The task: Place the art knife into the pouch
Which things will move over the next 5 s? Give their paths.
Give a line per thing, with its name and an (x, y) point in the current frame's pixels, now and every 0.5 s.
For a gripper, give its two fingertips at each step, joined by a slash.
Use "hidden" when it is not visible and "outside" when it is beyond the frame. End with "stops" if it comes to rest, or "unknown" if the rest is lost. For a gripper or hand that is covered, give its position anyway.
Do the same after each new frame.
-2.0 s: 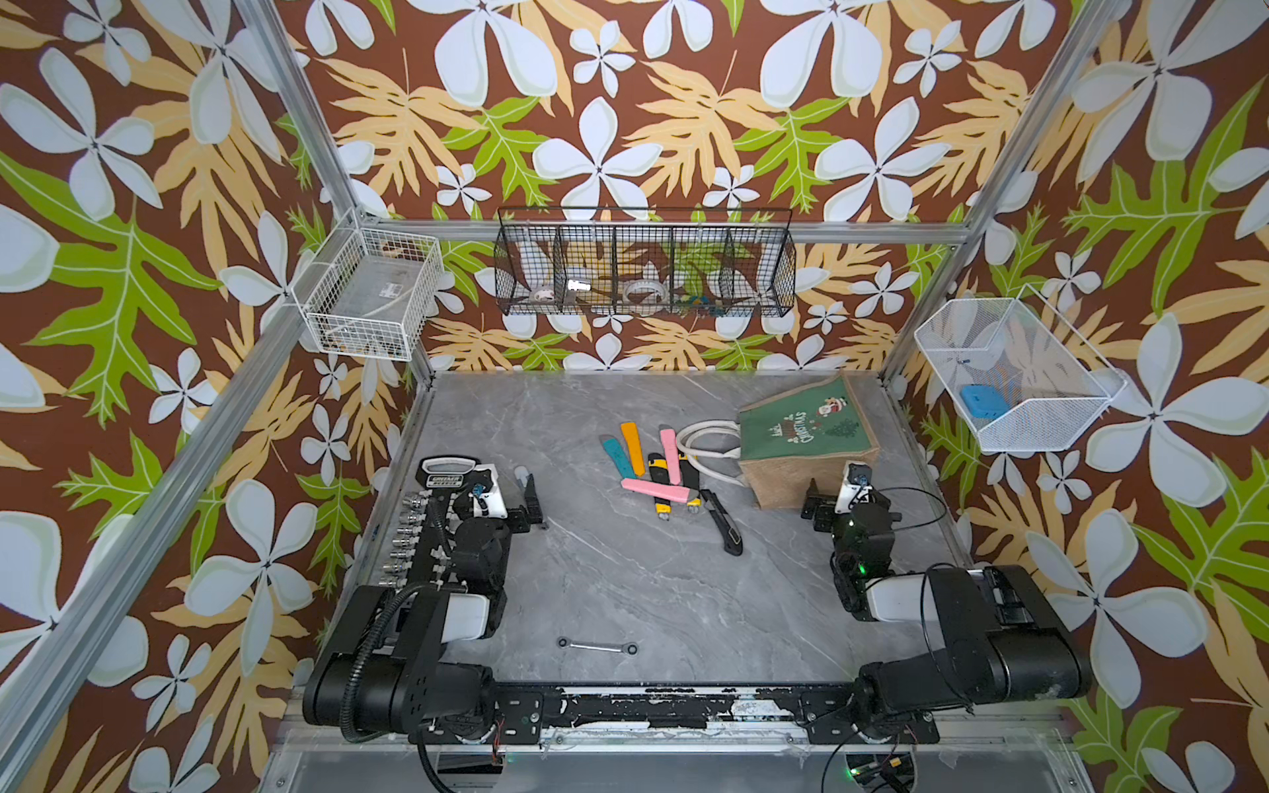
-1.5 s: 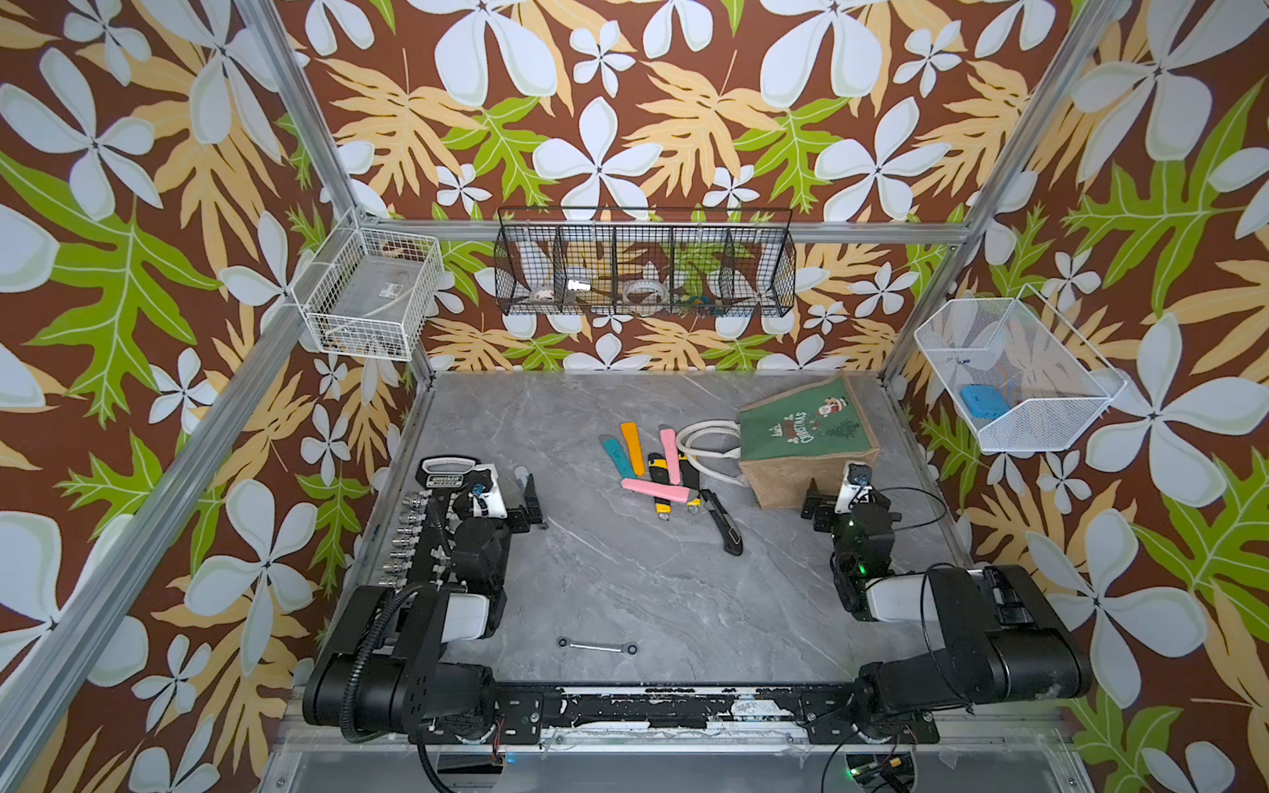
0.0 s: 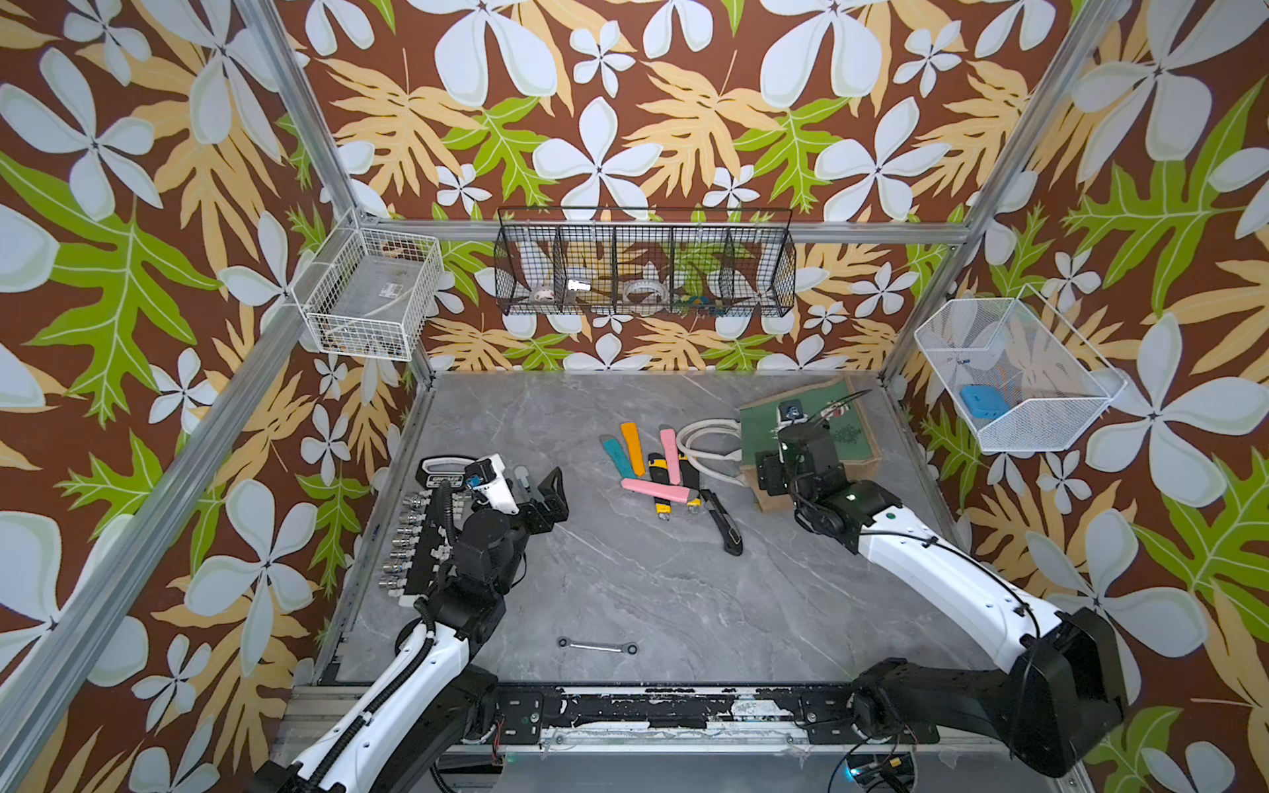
robot's left gripper: (511, 481)/(558, 471) (521, 496)/(566, 485) (524, 508)/(567, 497) (524, 512)/(567, 501) (524, 514)/(567, 504) (525, 515)/(568, 504) (526, 517)/(569, 506) (529, 518)/(572, 507) (556, 497)/(594, 487) (609, 469)/(643, 463) (648, 450)/(678, 441)
robot's right gripper: (764, 455)/(806, 449) (731, 432)/(768, 419) (712, 451)/(742, 430) (714, 453)/(739, 429) (723, 455)/(746, 431) (726, 482)/(747, 457) (736, 466)/(753, 443) (754, 440)/(755, 439) (762, 420)/(763, 419) (770, 408)/(772, 408) (781, 406)/(783, 406)

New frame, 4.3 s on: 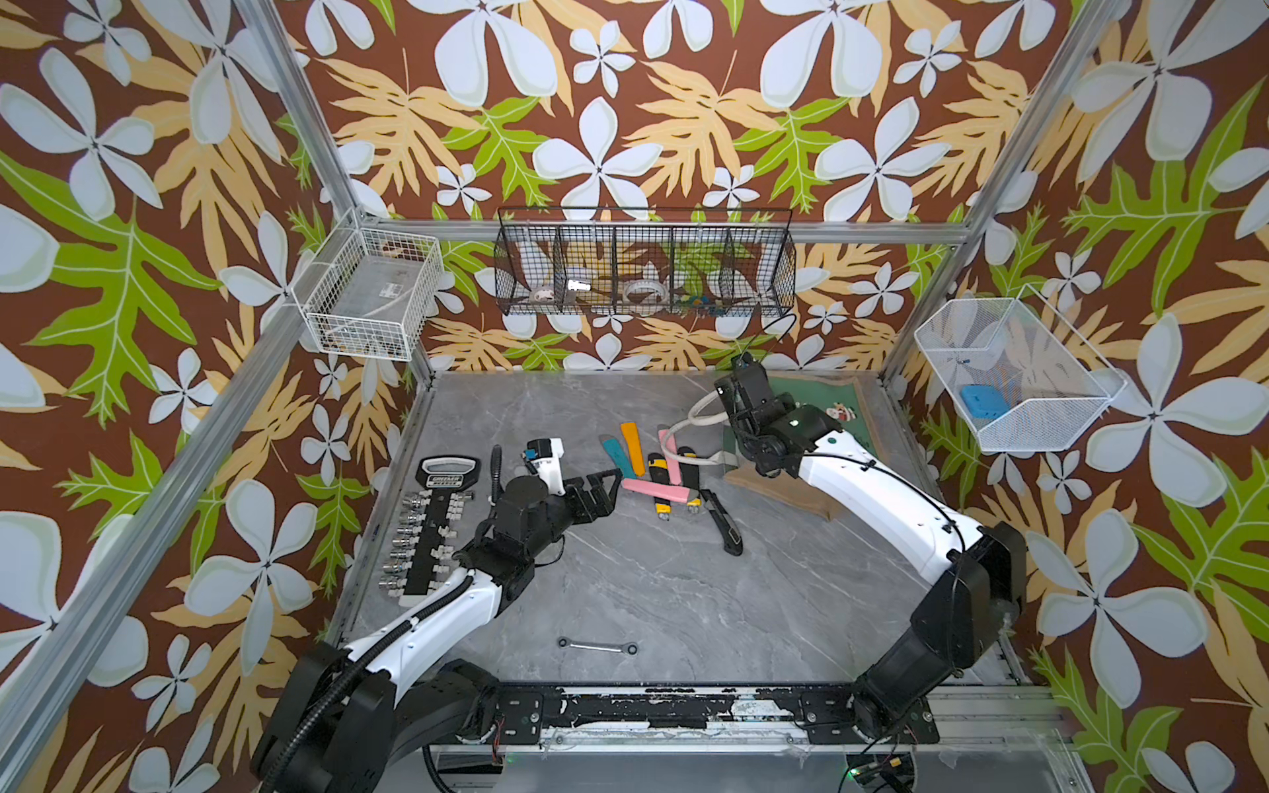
green and burlap tote pouch: (799, 440) (791, 442) (785, 444) (782, 446) (780, 448) (773, 457) (770, 461) stops
robot's left gripper: (583, 480)/(620, 473) (635, 454)/(668, 447) (675, 450)/(701, 442) (684, 459)/(704, 448) (703, 443)/(704, 443) (719, 428)/(720, 428) (727, 428)/(729, 428) stops
robot's right gripper: (769, 411)/(771, 411) (779, 408)/(781, 408) (777, 407)/(779, 406) (771, 408)/(773, 407) (770, 413)/(773, 412) (762, 417)/(797, 414) (773, 416)/(821, 415) (753, 440)/(802, 423) (731, 446)/(775, 428) (735, 444)/(768, 430) (756, 425)/(759, 424)

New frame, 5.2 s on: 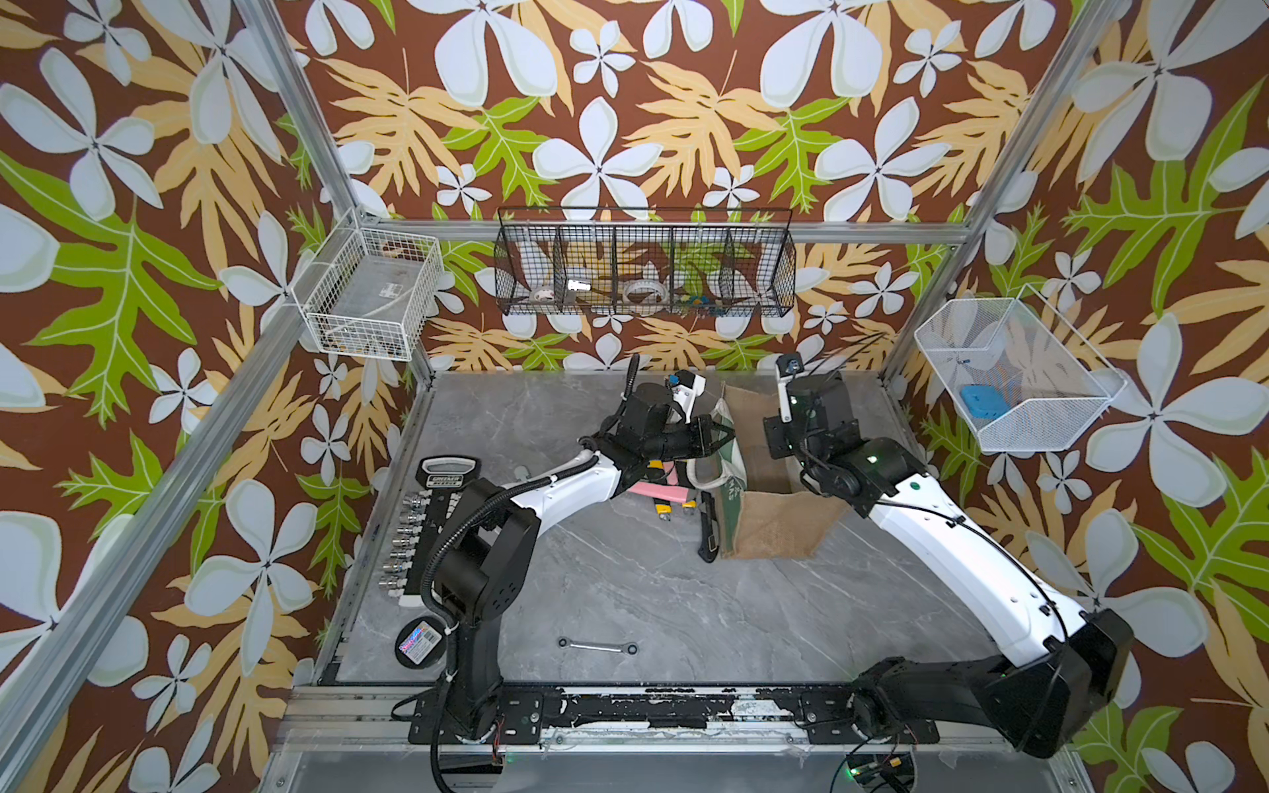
robot's left gripper: (734, 434)/(735, 433) (731, 434)/(733, 434) (731, 433)/(733, 433) (705, 413)/(733, 411) (637, 416)/(684, 417) (525, 476)/(572, 461) (512, 482)/(550, 467) (513, 484)/(547, 471) (517, 487)/(539, 480) (526, 481)/(537, 477) (535, 486)/(547, 481)
robot's right gripper: (784, 412)/(786, 411) (858, 416)/(884, 419) (836, 418)/(895, 424) (811, 437)/(865, 440) (806, 450)/(860, 452) (789, 451)/(845, 449) (762, 462)/(809, 451) (775, 459)/(825, 453) stops

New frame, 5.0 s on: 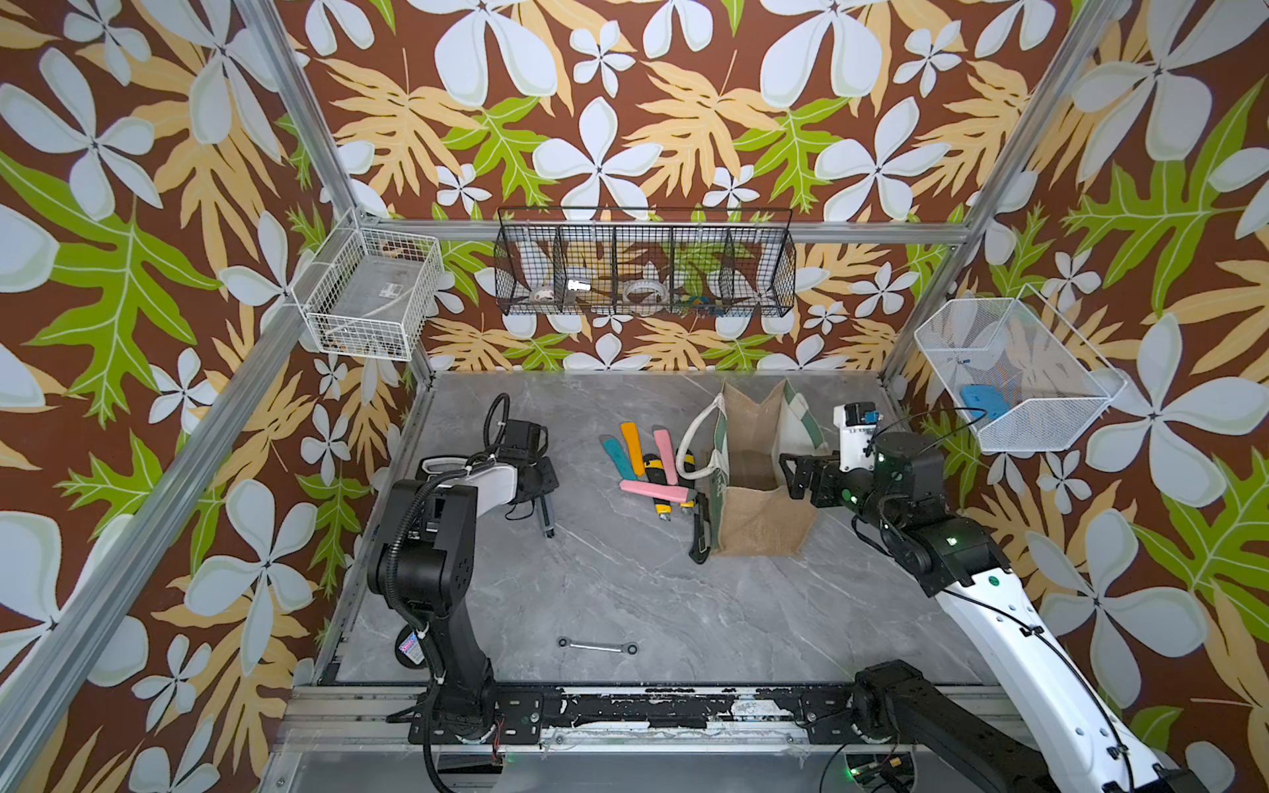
slim gray-blue art knife: (541, 506) (578, 474) (664, 425) (739, 429) (748, 452) hidden hidden hidden hidden hidden hidden
robot's left gripper: (535, 486)/(547, 481) (570, 449)/(582, 445) (680, 382)/(694, 382) (759, 380)/(773, 381) (755, 410)/(780, 413) (722, 390)/(776, 400) (666, 408)/(721, 419) (599, 443)/(652, 446) (594, 473)/(643, 471) (611, 480)/(657, 479) (616, 484)/(661, 484)
robot's right gripper: (780, 458)/(829, 456) (780, 455)/(828, 455) (783, 453)/(831, 454) (793, 460)/(841, 462) (793, 466)/(845, 468) (807, 455)/(864, 461) (800, 440)/(845, 443) (794, 441)/(826, 443) (804, 437)/(825, 438) (824, 441)/(835, 441) (816, 438)/(821, 438)

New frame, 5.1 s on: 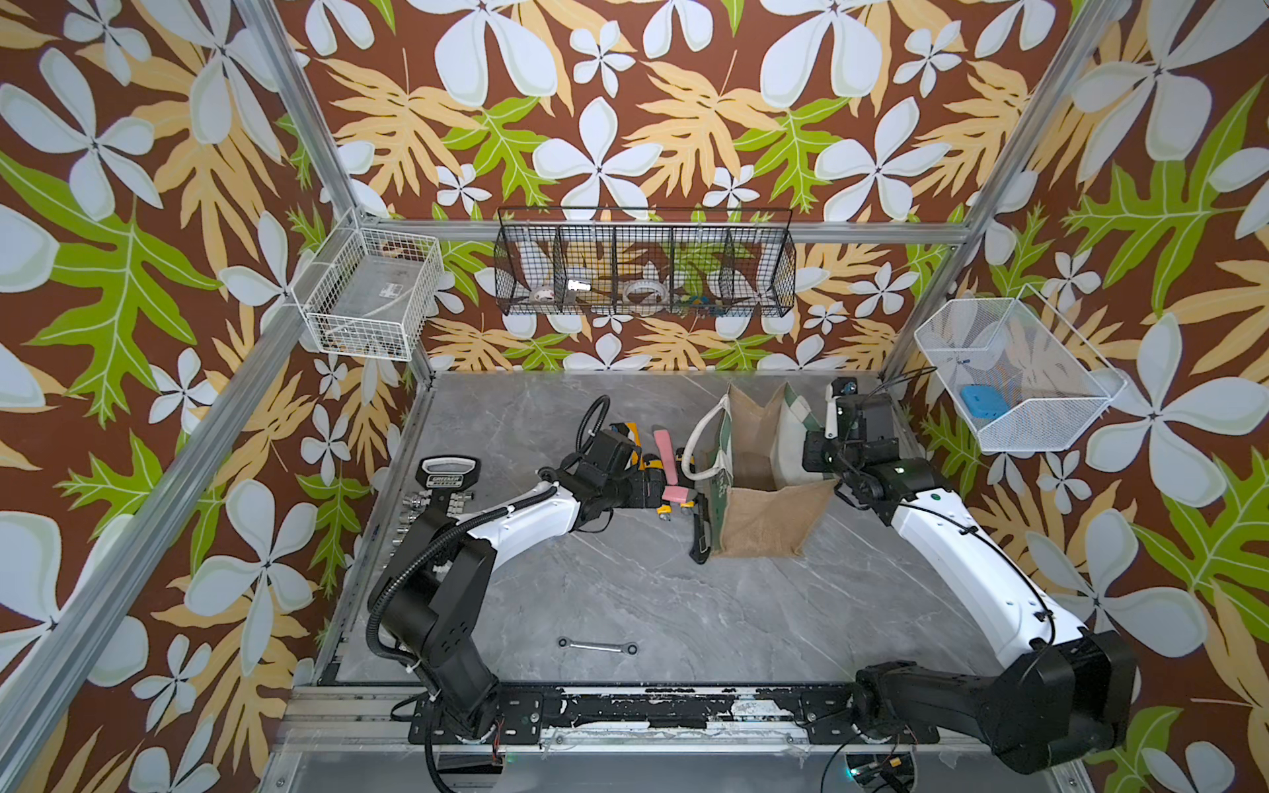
pink art knife: (656, 490) hidden hidden hidden hidden hidden (652, 500) (654, 505) (653, 502) (660, 479) (697, 442)
robot's left gripper: (618, 487)/(663, 487) (638, 487)/(682, 488) (636, 475)/(681, 484) (638, 474)/(675, 494) (648, 479)/(682, 501) (655, 476)/(687, 497) (651, 489)/(681, 510) (651, 501)/(673, 514) (651, 494)/(665, 501) (651, 479)/(665, 484) (691, 428)/(707, 433)
robot's right gripper: (818, 438)/(820, 438) (842, 439)/(844, 439) (827, 431)/(867, 435) (819, 444)/(868, 449) (825, 445)/(875, 450) (833, 447)/(885, 453) (837, 450)/(890, 456) (834, 455)/(886, 461) (831, 459)/(883, 466) (828, 461)/(880, 467) (819, 460)/(867, 464)

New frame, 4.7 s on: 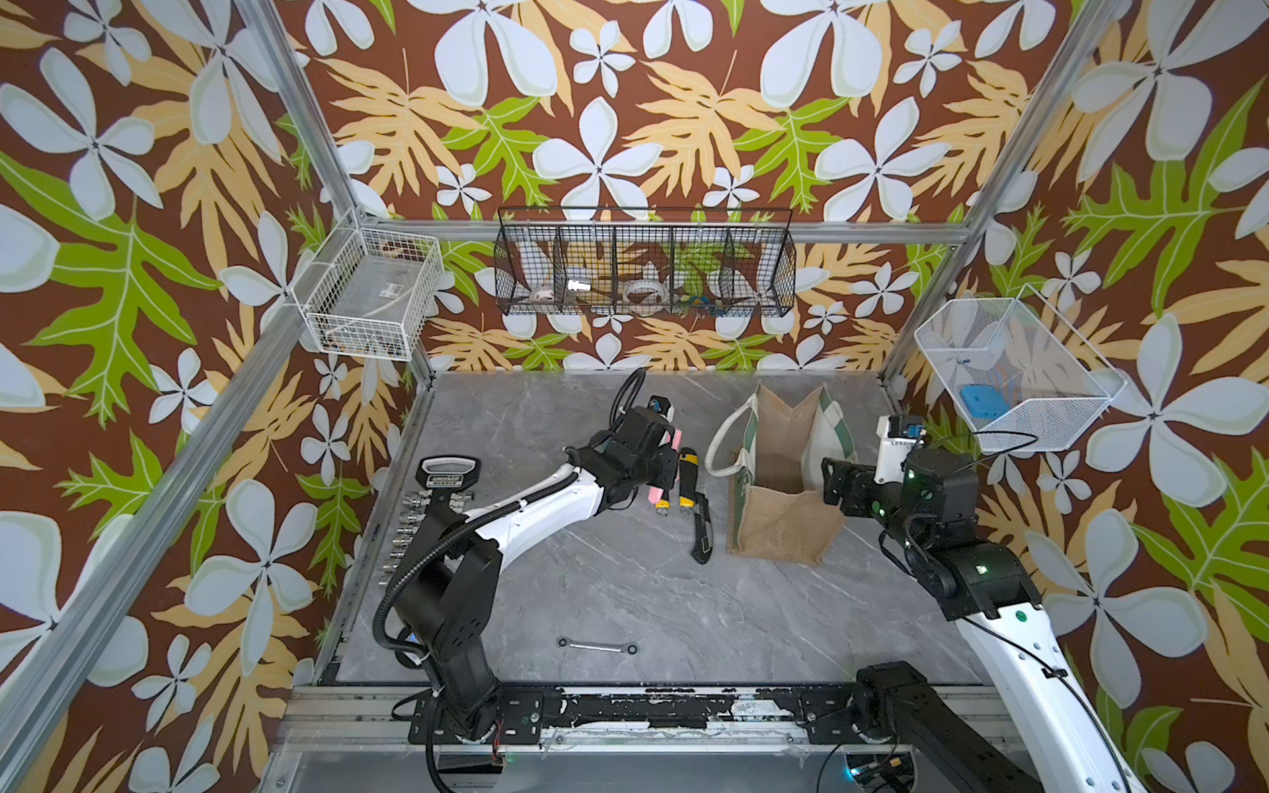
pink art knife: (664, 468) (725, 423) (782, 432) (788, 447) hidden hidden hidden hidden hidden hidden hidden
robot's left gripper: (661, 457)/(676, 461) (724, 415)/(740, 420) (788, 421)/(804, 428) (792, 434)/(811, 443) (750, 410)/(801, 433) (666, 423)/(717, 436) (613, 479)/(654, 478) (596, 509)/(629, 505) (607, 513)/(634, 508) stops
robot's right gripper: (824, 462)/(874, 467) (821, 460)/(867, 464) (831, 470)/(878, 475) (827, 471)/(873, 476) (819, 470)/(876, 475) (820, 456)/(866, 460) (728, 449)/(764, 444) (661, 460)/(684, 455) (678, 500)/(698, 498) (686, 522)/(709, 519) (686, 530)/(710, 526)

